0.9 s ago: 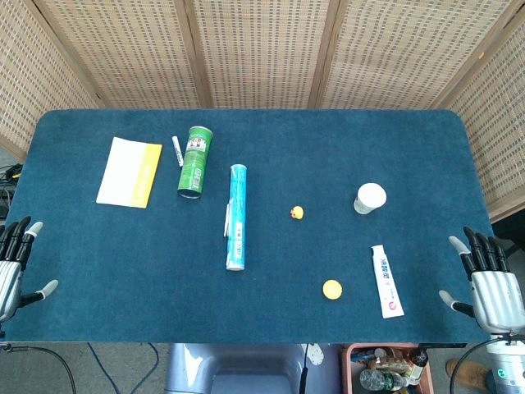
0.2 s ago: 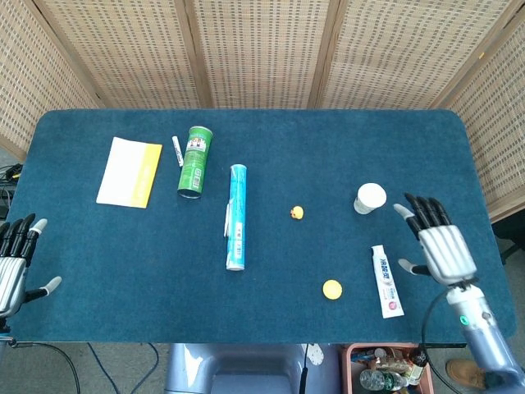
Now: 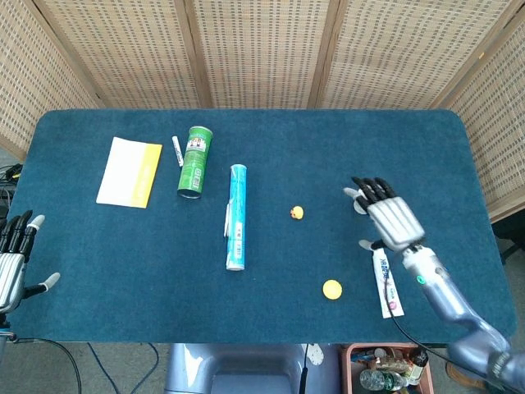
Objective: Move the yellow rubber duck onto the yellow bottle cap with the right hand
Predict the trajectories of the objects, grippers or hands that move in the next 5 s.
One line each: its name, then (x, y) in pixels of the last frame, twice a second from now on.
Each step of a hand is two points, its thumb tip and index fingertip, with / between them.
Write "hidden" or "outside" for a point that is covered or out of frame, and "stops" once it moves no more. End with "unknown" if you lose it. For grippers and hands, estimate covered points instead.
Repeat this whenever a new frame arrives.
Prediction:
yellow rubber duck: (297, 213) (297, 213) (297, 213) (297, 213) (296, 213) (297, 236) (317, 274) (327, 288) (330, 291) stops
left robot hand: (58, 274)/(43, 217) (57, 270)/(43, 213) (57, 268)/(42, 211) (55, 268)/(39, 211) (54, 268)/(38, 210) (59, 272)/(46, 213) (64, 274)/(53, 217) stops
right robot hand: (360, 242)/(345, 190) (310, 220)/(298, 194) (301, 221)/(294, 203) (299, 222)/(291, 205) (297, 222)/(291, 206) (300, 245)/(291, 230) (323, 283)/(310, 268) (333, 296)/(320, 282) (336, 299)/(322, 285) (339, 297)/(313, 270) (376, 283)/(365, 239)

